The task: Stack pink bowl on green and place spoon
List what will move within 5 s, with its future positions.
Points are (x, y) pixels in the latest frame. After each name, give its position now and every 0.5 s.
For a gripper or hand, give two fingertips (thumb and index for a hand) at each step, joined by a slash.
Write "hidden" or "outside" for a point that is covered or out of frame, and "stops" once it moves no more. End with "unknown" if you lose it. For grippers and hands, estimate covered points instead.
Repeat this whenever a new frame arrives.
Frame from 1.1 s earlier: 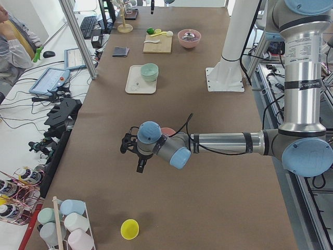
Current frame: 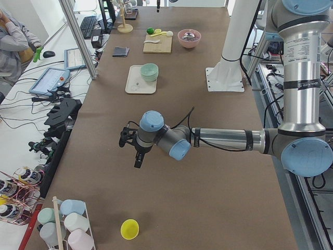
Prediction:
small pink bowl: hidden hidden (166, 138) (166, 138) (166, 138) (166, 138) (166, 138) hidden hidden (144, 59) (146, 62)
robot's left gripper: (137, 165)/(141, 149) (142, 168)/(145, 152) (147, 168)/(148, 152) (149, 163)/(151, 148) (150, 160)/(152, 145) (158, 154)/(161, 141) (162, 148)/(164, 142) (156, 123)/(156, 123) (144, 82)/(144, 81) (145, 69)/(145, 69) (147, 68)/(147, 68)
robot's right gripper: (158, 11)/(158, 7) (157, 12)/(157, 8) (157, 16)/(157, 12) (158, 20)/(158, 16) (156, 29)/(156, 25) (154, 36)/(155, 32) (153, 38)/(154, 34) (151, 40)/(152, 36) (151, 41)/(152, 37) (150, 43)/(151, 38) (150, 43)/(150, 41)

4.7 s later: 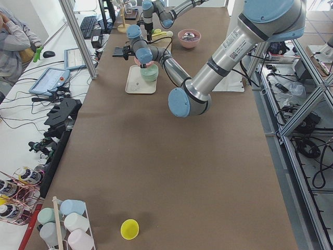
small pink bowl: (144, 59) (147, 64) (149, 68) stops
white spoon: (152, 42) hidden hidden hidden (146, 61) (145, 64) (144, 67) stops
human hand (person's right) on the left: (2, 20)/(0, 16) (2, 19)/(0, 14) (2, 18)/(0, 13) (2, 16)/(0, 11) (3, 14)/(1, 9) (4, 13)/(1, 8) (4, 13)/(1, 8) (4, 13)/(1, 8) (4, 14)/(2, 8) (5, 14)/(2, 8) (15, 27)/(14, 25)
human hand (person's left) on the right: (3, 18)/(0, 13) (3, 17)/(0, 12) (3, 17)/(0, 11) (4, 17)/(1, 10) (5, 17)/(3, 10) (6, 17)/(3, 10) (6, 16)/(4, 10) (6, 16)/(4, 10) (7, 17)/(4, 10) (8, 18)/(5, 11) (18, 28)/(17, 23)
robot's left gripper: (145, 68)/(145, 68) (149, 70)/(149, 69) (148, 76)/(148, 71) (141, 88)/(142, 75) (140, 103)/(141, 89) (139, 104)/(141, 90) (137, 106)/(138, 92) (132, 131)/(137, 116) (131, 169)/(139, 153) (139, 190)/(146, 174) (148, 182)/(152, 165)
robot's right gripper: (150, 43)/(151, 39) (149, 42)/(149, 41) (144, 41)/(144, 41) (139, 49)/(139, 48) (140, 60)/(140, 59) (145, 58)/(148, 56) (142, 44)/(148, 42) (146, 24)/(148, 21) (153, 12)/(153, 8) (156, 8)/(155, 4) (156, 8)/(155, 4)

